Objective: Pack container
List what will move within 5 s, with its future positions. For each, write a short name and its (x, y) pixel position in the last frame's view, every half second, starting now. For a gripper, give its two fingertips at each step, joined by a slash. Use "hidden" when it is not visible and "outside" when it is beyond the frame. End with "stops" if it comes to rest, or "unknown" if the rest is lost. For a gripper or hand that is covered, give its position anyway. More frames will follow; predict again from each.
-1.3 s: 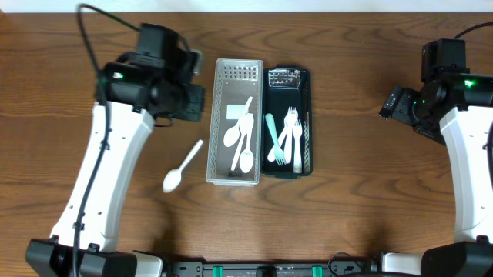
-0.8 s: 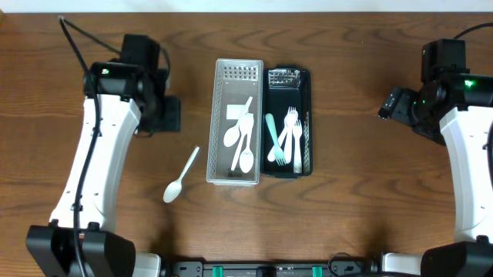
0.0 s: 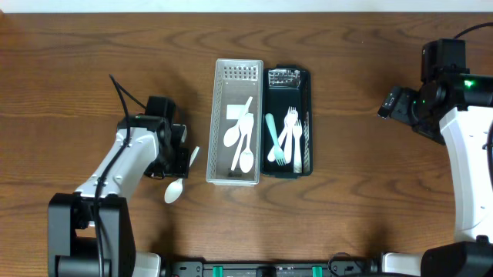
white plastic spoon: (180, 176) (180, 176) (181, 172) (196, 131) (234, 133) (250, 139) stops
robot's left gripper: (166, 172)/(185, 174) (174, 178)/(182, 179) (177, 180)/(178, 180) (179, 129)/(179, 129) (232, 126)/(239, 128) (199, 99)/(228, 104) (102, 117)/(161, 120) (90, 132)/(150, 133) (87, 126)/(148, 129) (70, 131)/(130, 126) (119, 148)/(165, 144)
robot's right gripper: (389, 111)/(429, 130) (389, 111)/(428, 130) (389, 111)/(428, 130) (389, 110)/(428, 130) (388, 110)/(427, 129) (394, 77)/(439, 89) (431, 89)/(490, 97) (419, 116)/(475, 125) (409, 143)/(463, 152) stops

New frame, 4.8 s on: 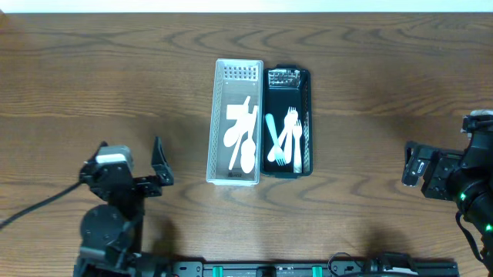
robot's left gripper: (108, 143)/(157, 139) (129, 155)/(171, 151) (129, 158)/(170, 154) (132, 163)/(172, 160) stops
robot's right gripper: (408, 144)/(462, 153) (408, 144)/(462, 153) (408, 144)/(462, 153) (408, 144)/(462, 153) (408, 144)/(462, 153) (394, 142)/(442, 148) (365, 171)/(405, 175) (355, 179)/(393, 181) stops

